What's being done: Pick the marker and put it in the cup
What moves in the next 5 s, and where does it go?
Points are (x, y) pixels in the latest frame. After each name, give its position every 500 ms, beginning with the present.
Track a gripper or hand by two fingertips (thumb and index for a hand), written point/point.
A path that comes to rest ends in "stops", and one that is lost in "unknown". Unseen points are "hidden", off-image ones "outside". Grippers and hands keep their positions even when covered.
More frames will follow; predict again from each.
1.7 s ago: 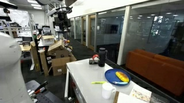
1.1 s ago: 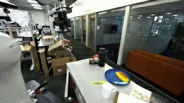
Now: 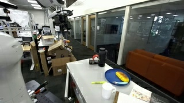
gripper: (70, 34)/(64, 35) (75, 41)/(71, 42) (83, 49)/(80, 48) (87, 56)/(86, 54) (88, 64)/(88, 61) (88, 65)/(89, 62) (87, 66)/(88, 63) (90, 73)/(91, 69) (94, 81)/(96, 76) (96, 82)/(97, 77) (96, 83)/(96, 78)

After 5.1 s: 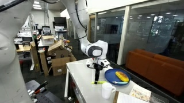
yellow highlighter marker: (99, 83) (99, 83) (99, 83) (99, 83) (99, 83) (99, 82) (100, 82) (102, 78) (104, 74) (106, 72) (107, 72)
gripper: (96, 83)/(96, 78) (96, 83)/(96, 78) (96, 83)/(96, 78) (98, 85)/(97, 79) (98, 86)/(98, 81) (98, 83)/(98, 82) (99, 83)/(99, 82) (101, 79)/(101, 78) (103, 74)/(103, 74) (105, 72)/(105, 72) (105, 73)/(105, 72)

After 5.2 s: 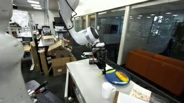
yellow highlighter marker: (107, 73) (108, 74) (110, 76) (112, 79) (112, 79) (112, 79) (113, 81) (114, 82) (114, 83) (113, 82) (112, 86)
human hand on the left: outside outside outside outside outside (154, 74)/(156, 76) (125, 57)/(125, 58) outside (86, 41)/(86, 42) outside outside
human hand on the right: outside outside outside outside outside (150, 62)/(150, 63) (138, 58)/(139, 59) outside (97, 42)/(98, 43) outside outside
gripper: (105, 74)/(105, 73) (106, 75)/(106, 75) (108, 78)/(109, 77) (110, 80)/(110, 80) (110, 81)/(111, 81) (109, 81)/(110, 80) (111, 82)/(111, 82) (113, 83)/(113, 83) (112, 84)/(112, 84) (111, 84)/(111, 84) (110, 84)/(112, 83)

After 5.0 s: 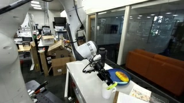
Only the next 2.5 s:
gripper: (110, 84)/(112, 83) (108, 84)/(112, 80) (109, 81)/(113, 78) (106, 77)/(110, 75) (103, 72)/(103, 70) (100, 69)/(97, 67)

